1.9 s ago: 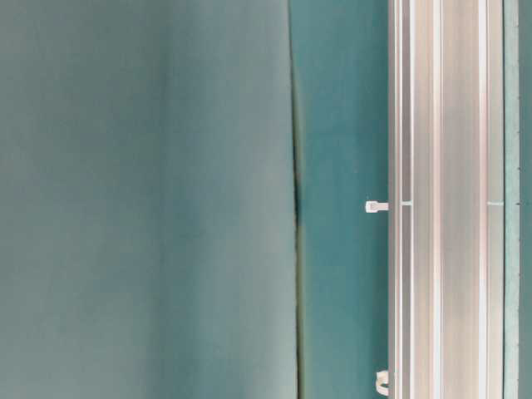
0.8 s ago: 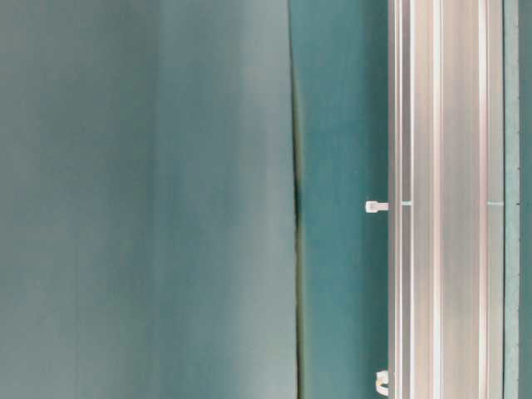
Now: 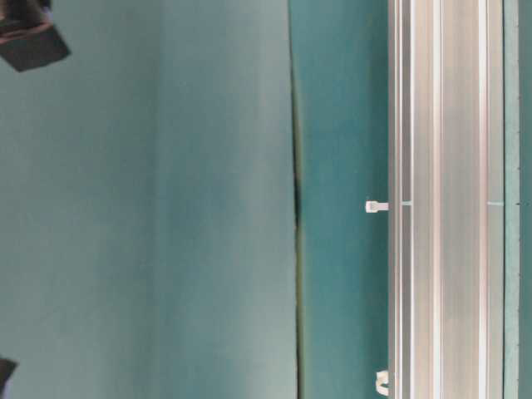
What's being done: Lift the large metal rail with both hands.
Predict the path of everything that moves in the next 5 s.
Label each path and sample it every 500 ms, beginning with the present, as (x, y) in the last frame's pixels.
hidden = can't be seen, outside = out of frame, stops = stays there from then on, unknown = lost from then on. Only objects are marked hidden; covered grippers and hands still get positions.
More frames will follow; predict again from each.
large metal rail: (446, 202) (446, 202) (446, 202) (446, 202) (446, 202) (444, 202) (432, 200) (369, 212) (229, 246) (90, 279) hidden

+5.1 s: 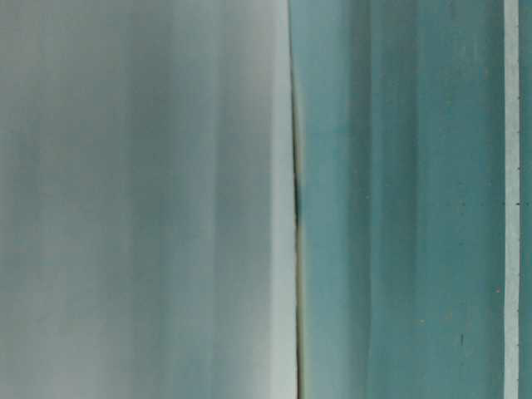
large metal rail: hidden hidden hidden hidden (255, 195) (352, 202) (409, 200) (419, 202) (432, 201) (439, 200) (445, 199)

